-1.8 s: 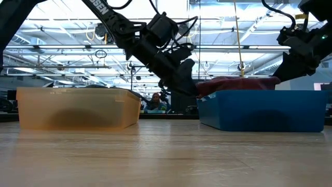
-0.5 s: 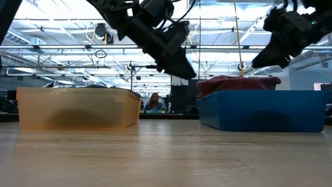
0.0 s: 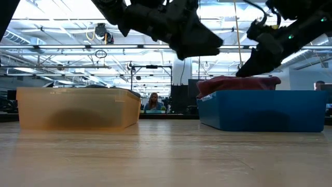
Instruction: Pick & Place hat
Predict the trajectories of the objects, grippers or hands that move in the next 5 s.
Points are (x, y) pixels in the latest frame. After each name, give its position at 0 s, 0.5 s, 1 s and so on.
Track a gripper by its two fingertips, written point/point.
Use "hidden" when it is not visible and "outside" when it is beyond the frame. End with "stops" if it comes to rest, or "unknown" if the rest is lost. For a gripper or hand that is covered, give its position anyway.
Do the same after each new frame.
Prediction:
robot's left gripper: (220, 51)/(222, 44) (234, 70)/(239, 65) (232, 76)/(238, 72) (194, 49)/(197, 45) (160, 41)/(161, 34) (153, 26)/(153, 15) (152, 25)/(152, 13) (152, 26)/(152, 15) (151, 31)/(151, 20) (149, 36)/(149, 27) (148, 38)/(148, 29)
robot's right gripper: (235, 75)/(236, 76) (233, 82)/(234, 83) (233, 58)/(234, 59) (253, 47)/(251, 50) (329, 36)/(317, 47) outside outside outside outside outside outside

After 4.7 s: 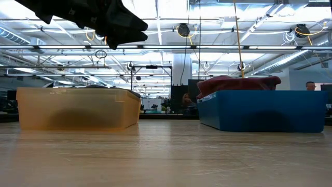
dark gray denim cap: hidden hidden hidden hidden (306, 70) (248, 58) (188, 89) (172, 116) (171, 122) stops
robot's left gripper: (149, 36)/(149, 27) (149, 38)/(149, 29) (147, 43)/(147, 34) (147, 42)/(146, 34) (147, 42)/(146, 34) (146, 40)/(146, 30) (139, 23)/(135, 9) (137, 20)/(131, 4) (145, 29)/(140, 11) (143, 15)/outside (161, 76)/(161, 56)
robot's right gripper: outside outside outside outside outside (245, 49)/(244, 50) (191, 80)/(190, 82) (183, 61)/(173, 76) outside/(201, 2) (231, 28)/(229, 29) (242, 35)/(239, 36)

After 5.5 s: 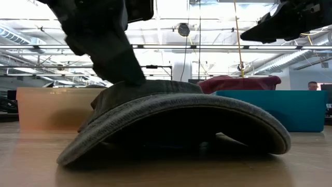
dark gray denim cap: (170, 122) (171, 122) (187, 126) (179, 53) (120, 29) (84, 57) (91, 87) (99, 87) (102, 89) (105, 90) (106, 91)
translucent orange plastic bin: (78, 108) (78, 108) (78, 108) (78, 108) (78, 108) (78, 108) (82, 108) (88, 109) (90, 109) (92, 109) (93, 109)
robot's left gripper: (146, 93)/(144, 81) (149, 85)/(146, 69) (151, 115)/(151, 108) (154, 83)/(154, 83) outside (77, 41)/(77, 41) (90, 75)/(90, 75) (100, 69)/(99, 69) (99, 71)/(98, 71) (102, 83)/(99, 85) (110, 73)/(99, 84)
robot's right gripper: (243, 35)/(240, 37) (246, 44)/(243, 45) (246, 46)/(243, 47) (246, 47)/(244, 48) (247, 48)/(244, 49) (247, 48)/(244, 49) (246, 48)/(244, 49) (247, 49)/(244, 50) (247, 49)/(244, 50) (247, 49)/(244, 50) (244, 42)/(241, 44)

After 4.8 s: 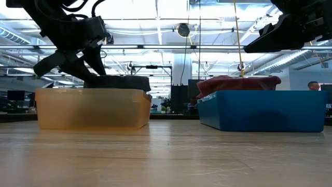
translucent orange plastic bin: (93, 109) (93, 109) (93, 109) (96, 109) (99, 109) stops
robot's left gripper: (107, 78)/(99, 85) (111, 60)/(100, 70) (86, 75)/(80, 81) (85, 95)/(84, 97) (91, 100)/(90, 100) (100, 75)/(99, 76) (101, 91)/(101, 91) (98, 99)/(98, 100) (93, 80)/(92, 81) (106, 59)/(106, 59) (97, 101)/(97, 101)
robot's right gripper: (247, 49)/(244, 50) (223, 23)/(221, 26) (156, 29)/(157, 31) (135, 70)/(136, 70) (138, 86)/(140, 86) (135, 80)/(137, 81) (133, 86)/(135, 87) (134, 94)/(136, 95) stops

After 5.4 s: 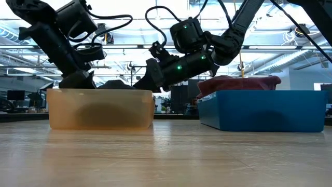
robot's left gripper: (96, 103)/(96, 103) (98, 98)/(98, 98) (104, 79)/(104, 80) (108, 66)/(108, 66) (108, 83)/(108, 83) (109, 83)/(110, 83) (108, 54)/(109, 53) (106, 34)/(106, 32) (89, 24)/(88, 22) (85, 42)/(84, 41) (75, 40)/(74, 38)
robot's right gripper: (132, 88)/(133, 89) (134, 65)/(136, 66) (145, 68)/(146, 68) (146, 73)/(148, 74) (146, 81)/(147, 82) (145, 76)/(146, 76) (146, 46)/(148, 47) (152, 41)/(153, 42) (197, 38)/(197, 40) (235, 38)/(234, 41) (243, 39)/(242, 41)

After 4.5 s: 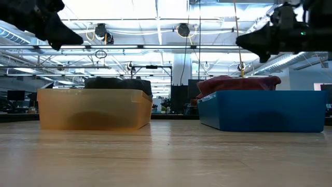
robot's left gripper: (85, 42)/(84, 41) (75, 40)/(74, 38) (74, 34)/(73, 32) (80, 42)/(79, 40) (80, 33)/(78, 30) (79, 38)/(77, 35) (80, 39)/(78, 36) (80, 43)/(78, 41) (79, 42)/(78, 40) (81, 45)/(80, 42) (80, 40)/(78, 38)
robot's right gripper: (235, 38)/(234, 41) (243, 39)/(242, 41) (242, 44)/(242, 47) (242, 45)/(242, 47) (242, 48)/(241, 50) (248, 44)/(246, 46) (248, 46)/(246, 48) (251, 42)/(249, 44) (258, 40)/(256, 42) stops

